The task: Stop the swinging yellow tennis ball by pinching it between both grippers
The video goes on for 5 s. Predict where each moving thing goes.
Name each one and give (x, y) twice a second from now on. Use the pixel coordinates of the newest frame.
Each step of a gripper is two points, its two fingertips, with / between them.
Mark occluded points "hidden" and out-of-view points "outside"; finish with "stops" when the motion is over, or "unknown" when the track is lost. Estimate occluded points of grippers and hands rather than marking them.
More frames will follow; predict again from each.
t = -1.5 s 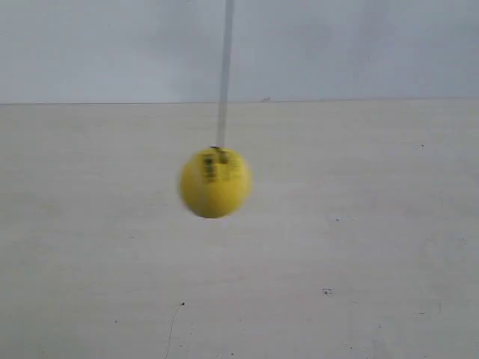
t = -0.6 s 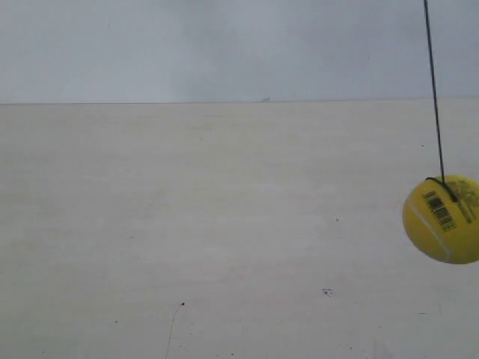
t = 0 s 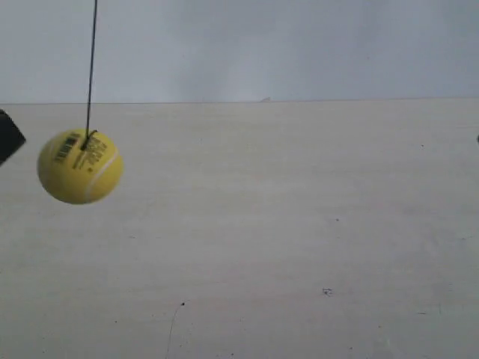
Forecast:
yellow tennis ball: (80, 166) (179, 197) (278, 227) (315, 197) (315, 179) (296, 220) (275, 221) (254, 196) (279, 206) (281, 217) (281, 218)
robot's left gripper: (11, 124)/(13, 126) (102, 177)/(104, 179) (173, 194)/(175, 197) (219, 209)/(220, 213) (239, 192)/(241, 196) (269, 199)/(271, 202) (265, 211)/(267, 215) (242, 228)/(244, 232) (232, 197)/(234, 201) (239, 195)/(241, 199) (239, 195)/(241, 199)
robot's right gripper: outside (396, 161)/(396, 161) (374, 184)/(374, 184) (367, 197)/(367, 197) (369, 192)/(369, 192) (342, 201)/(342, 201) (324, 212)/(324, 212) (322, 213)/(322, 213) (324, 199)/(324, 199) (320, 207)/(320, 207) (320, 207)/(320, 207)

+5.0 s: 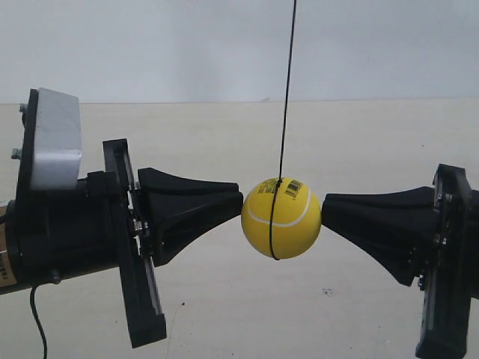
yellow tennis ball: (281, 218) (281, 218) (281, 218) (281, 219) (280, 222) (278, 227) (277, 231) (282, 242) (285, 251) (284, 253) (291, 257)
robot's left gripper: (239, 195)/(241, 199) (239, 195)/(241, 199) (239, 195)/(241, 199) (239, 195)/(242, 200) (217, 191)/(219, 195) (230, 195)/(232, 199) (238, 204)/(241, 208) (230, 203)/(232, 207) (183, 189)/(185, 193) (98, 160)/(101, 165) outside
robot's right gripper: (320, 207)/(320, 207) (320, 207)/(320, 207) (320, 207)/(320, 207) (320, 207)/(320, 207) (330, 200)/(330, 200) (317, 221)/(317, 221) (316, 222)/(316, 222) (318, 216)/(318, 216) (333, 199)/(333, 199) (461, 146)/(461, 146) outside

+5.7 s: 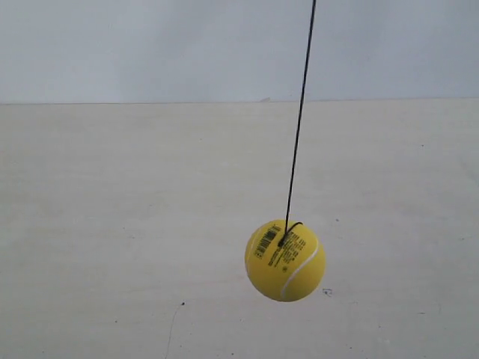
yellow tennis ball: (285, 260) (287, 263) (290, 264) (294, 265) (288, 262) (285, 262) (284, 265) (283, 270) (282, 279) (282, 285) (285, 290)

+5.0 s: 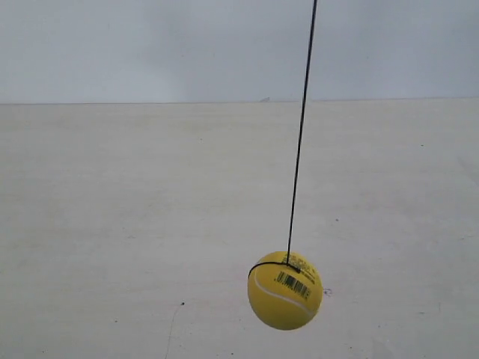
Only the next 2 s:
yellow tennis ball: (285, 290) (276, 292) (272, 296) (274, 300) (275, 302)

